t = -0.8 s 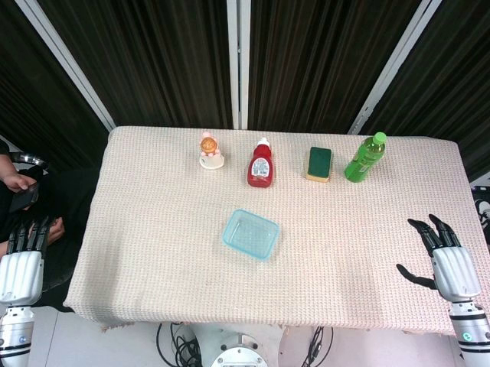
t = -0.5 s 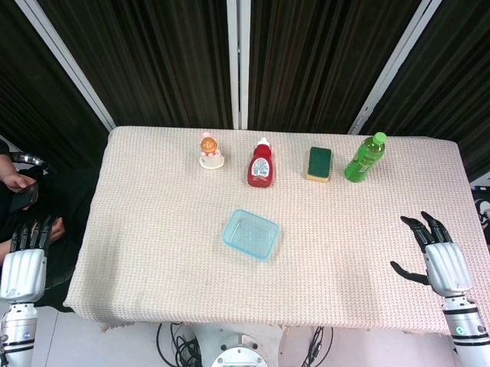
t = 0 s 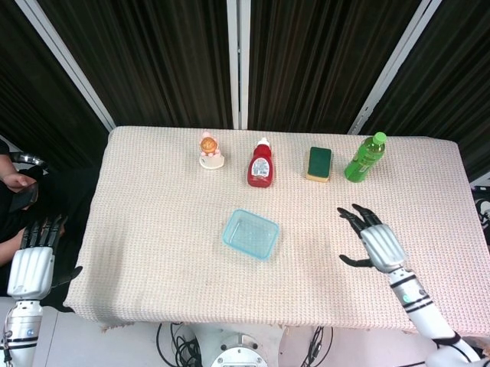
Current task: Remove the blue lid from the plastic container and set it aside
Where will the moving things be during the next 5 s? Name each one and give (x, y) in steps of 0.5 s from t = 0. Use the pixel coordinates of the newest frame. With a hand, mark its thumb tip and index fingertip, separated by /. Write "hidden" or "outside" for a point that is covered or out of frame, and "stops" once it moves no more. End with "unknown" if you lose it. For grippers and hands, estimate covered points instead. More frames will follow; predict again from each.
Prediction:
blue plastic lid: (250, 234) (249, 233) (234, 232) stops
clear plastic container: (250, 236) (249, 235) (235, 233) (229, 232) stops
left robot hand: (82, 267)/(60, 215) (84, 265)/(65, 213) (133, 258)/(137, 207) (192, 255)/(210, 207) (222, 254)/(241, 208) (221, 250)/(235, 203) (223, 248)/(236, 203) (225, 250)/(238, 207) stops
right robot hand: (340, 256)/(338, 208) (275, 237)/(257, 197) (274, 233)/(256, 192) (305, 241)/(293, 198) (328, 251)/(320, 205) (326, 255)/(318, 209) (306, 265)/(292, 227) (269, 260)/(256, 236) (255, 257)/(244, 239) (251, 256)/(239, 240) (248, 255)/(237, 239)
human hand on the right: (54, 222)/(61, 219) (54, 222)/(61, 219) (54, 223)/(61, 219) (54, 223)/(60, 219) (54, 223)/(60, 219) (54, 223)/(60, 219) (54, 223)/(60, 218) (44, 222)/(52, 215) (21, 209)/(38, 208) (17, 207)/(34, 205) (15, 207)/(34, 203)

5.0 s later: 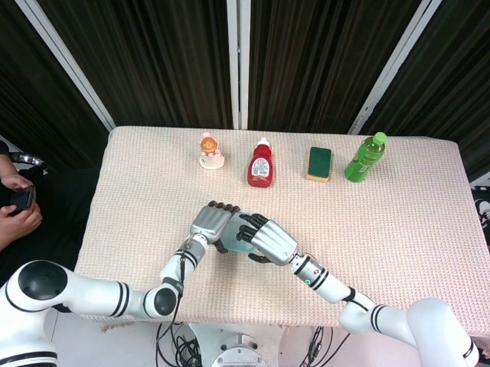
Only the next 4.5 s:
blue plastic lid: (230, 231) (232, 230) (233, 231) (233, 230) (234, 230) (236, 229) (240, 228) (251, 223) (283, 218) (303, 225)
left robot hand: (227, 252)/(240, 209) (228, 252)/(241, 209) (229, 253)/(242, 211) (231, 253)/(243, 211) (231, 253)/(244, 212) (229, 253)/(245, 209) (223, 251)/(239, 204) (203, 239)/(215, 191) (165, 226)/(162, 175) (116, 230)/(104, 178)
right robot hand: (248, 255)/(237, 239) (248, 254)/(239, 237) (249, 254)/(240, 237) (249, 254)/(240, 236) (250, 253)/(242, 236) (248, 248)/(244, 237) (247, 243)/(246, 237) (253, 236)/(253, 230) (284, 230)/(287, 225) (320, 241)/(316, 213)
human hand on the left: (26, 187)/(33, 187) (26, 187)/(33, 187) (24, 187)/(32, 187) (19, 187)/(29, 188) (20, 189)/(28, 189) (23, 184)/(24, 188) (25, 180)/(21, 187) outside outside outside

